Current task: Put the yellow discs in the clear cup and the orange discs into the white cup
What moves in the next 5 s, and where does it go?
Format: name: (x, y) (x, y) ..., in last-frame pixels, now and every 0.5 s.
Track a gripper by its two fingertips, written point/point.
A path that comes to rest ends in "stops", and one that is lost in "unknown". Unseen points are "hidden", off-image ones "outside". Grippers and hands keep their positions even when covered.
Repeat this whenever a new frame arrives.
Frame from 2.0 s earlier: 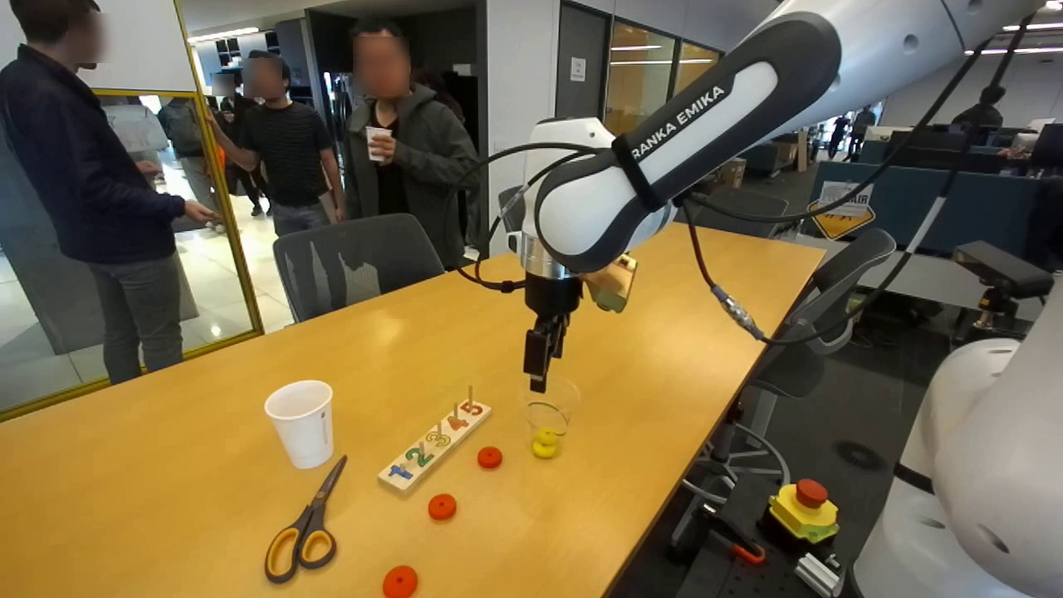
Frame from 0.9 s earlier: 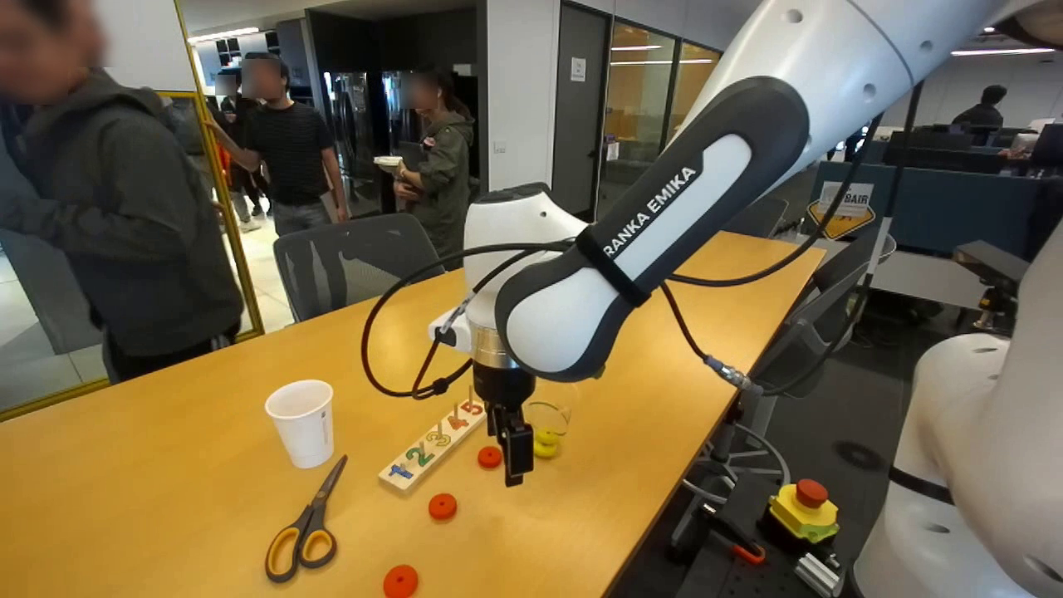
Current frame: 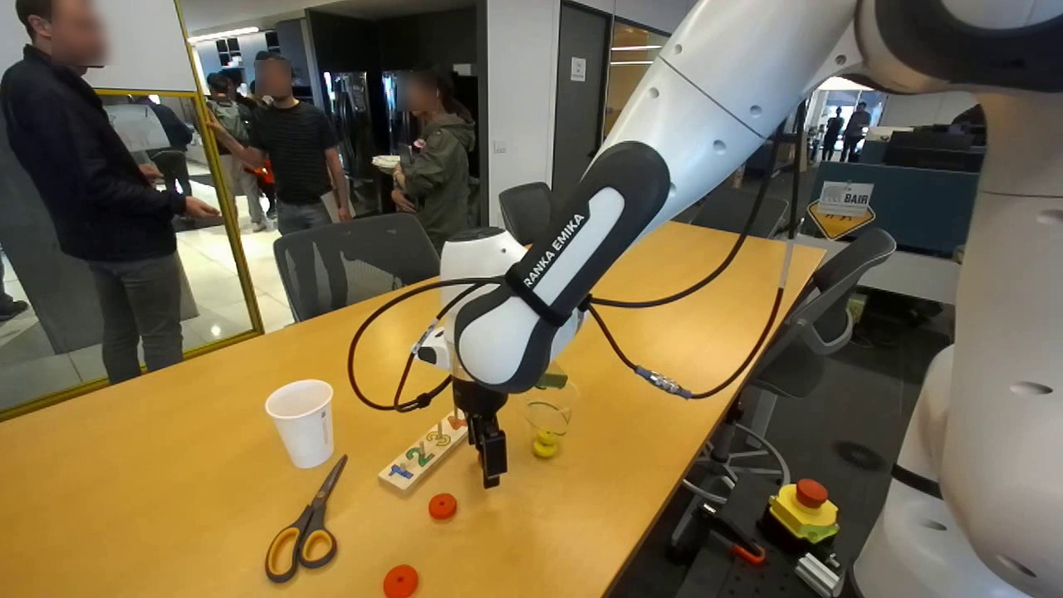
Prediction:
orange disc: (490, 457) (490, 457) (490, 457) (484, 448) (477, 437) (451, 420) (388, 419) (342, 414) (316, 403) (294, 395) hidden
gripper: (476, 444)/(492, 483) (478, 436)/(491, 473) (480, 438)/(493, 474) (481, 446)/(487, 465) (478, 443)/(483, 459) (443, 411)/(446, 429) (373, 413)/(375, 433) (321, 405)/(323, 424) (290, 400)/(291, 417) (285, 387)/(286, 403) (301, 367)/(302, 396)

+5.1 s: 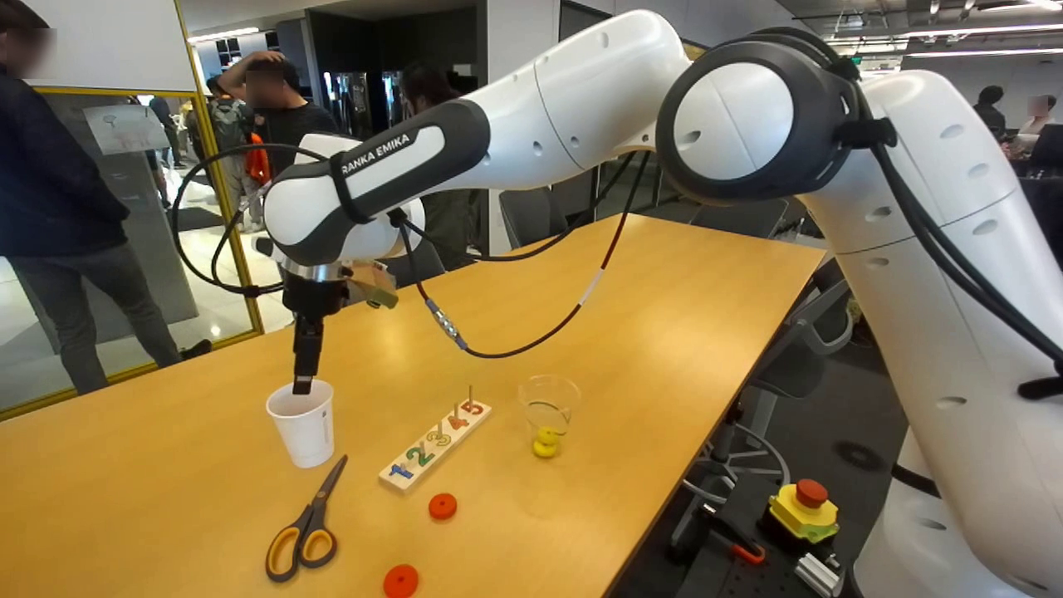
gripper: (304, 361)/(304, 391) (360, 336)/(347, 366) (416, 352)/(397, 384) (440, 376)/(419, 411) (459, 415)/(439, 452) (459, 443)/(440, 483) (455, 463)/(438, 511) (451, 477)/(439, 529) (452, 480)/(443, 533) (453, 485)/(446, 539) (446, 480)/(438, 533)

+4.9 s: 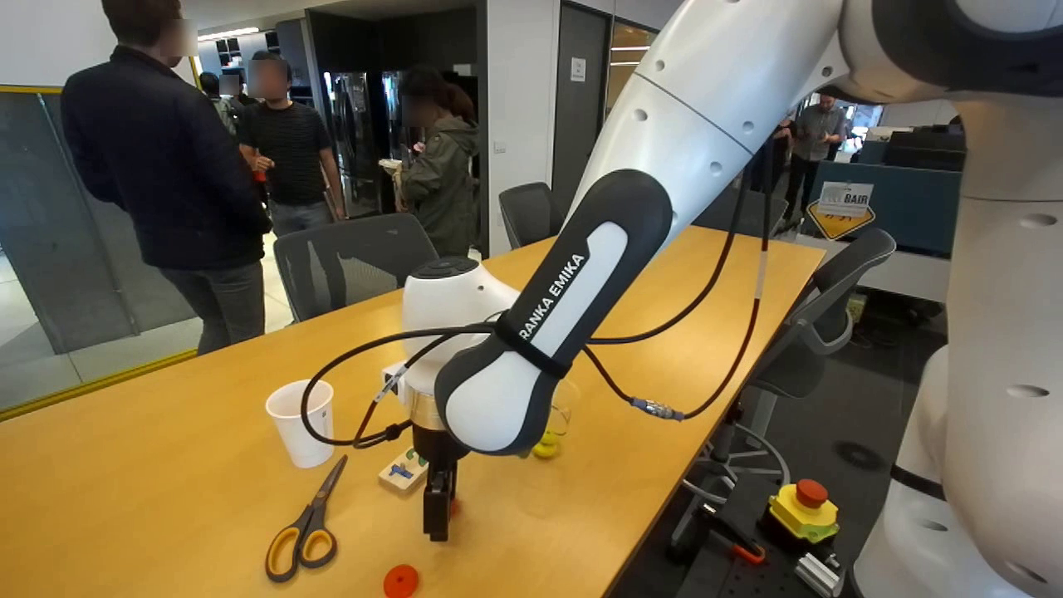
orange disc: (442, 507) (442, 506) (438, 492) (416, 457) (362, 424) (315, 396) (301, 390) hidden hidden hidden hidden
gripper: (448, 482)/(440, 536) (442, 492)/(436, 527) (442, 484)/(438, 507) (415, 445)/(409, 467) (346, 404)/(339, 426) (309, 388)/(303, 407) (295, 381)/(290, 398) (301, 373)/(293, 398) (324, 348)/(308, 383) (372, 378)/(357, 419) (411, 453)/(404, 505)

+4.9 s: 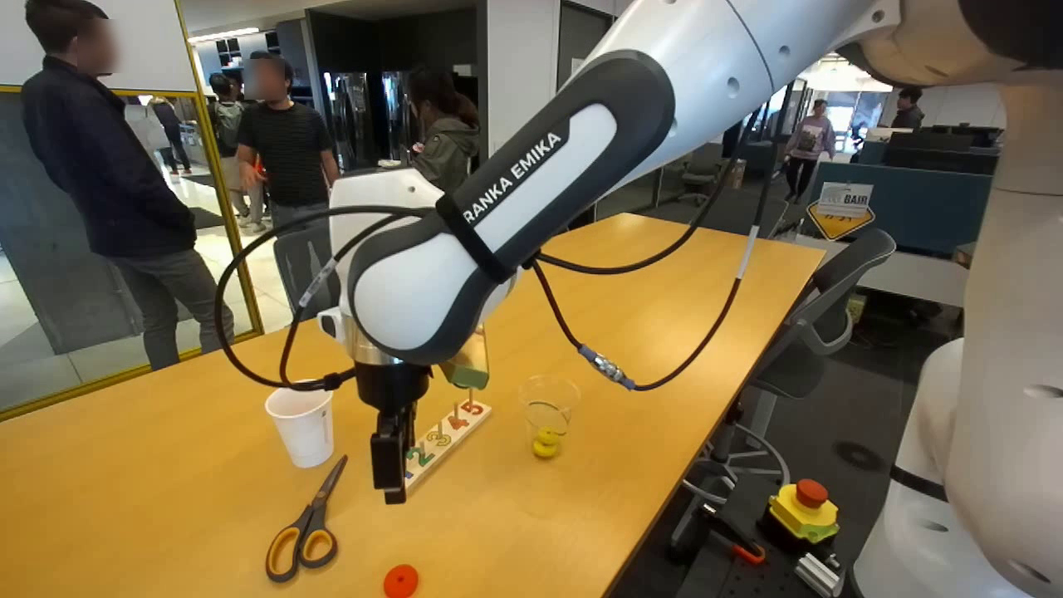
gripper: (406, 444)/(397, 495) (434, 493)/(427, 550) (425, 528)/(417, 595) (410, 551)/outside (411, 549)/outside (400, 548)/outside (402, 549)/outside (408, 539)/outside (406, 544)/outside (405, 547)/outside (402, 557)/(400, 586)

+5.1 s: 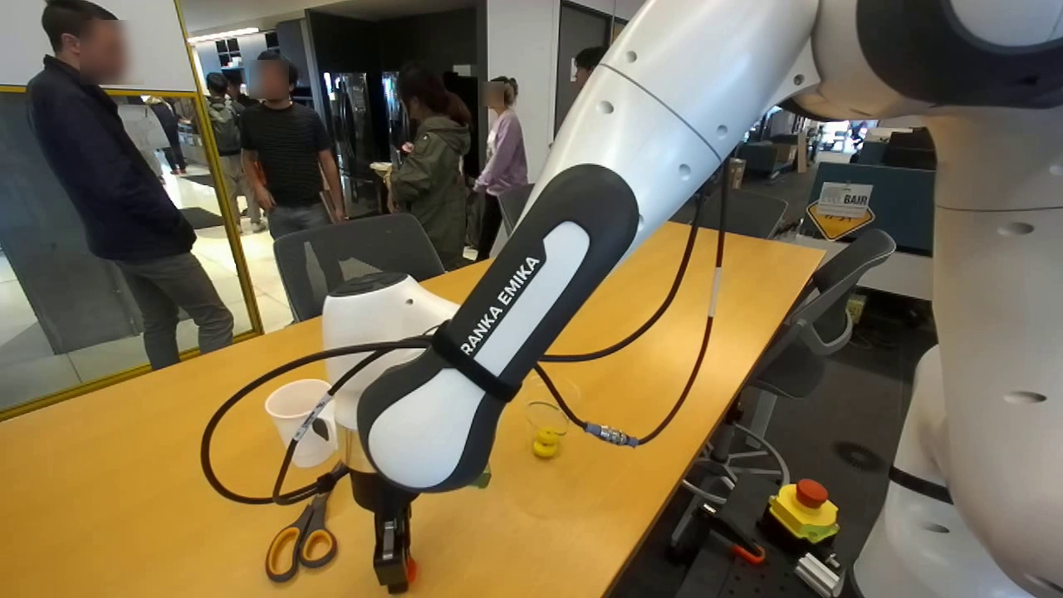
orange disc: (399, 570) (365, 521) (312, 437) (300, 414) (291, 392) (297, 387) hidden hidden hidden hidden hidden
gripper: (401, 556)/(399, 585) (369, 510)/(365, 537) (316, 425)/(309, 449) (292, 388)/(285, 409) (293, 382)/(287, 402) (303, 375)/(295, 398) (334, 344)/(320, 381) (426, 266)/(404, 296) (553, 264)/(530, 291) (643, 271)/(618, 291) (697, 286)/(675, 306)

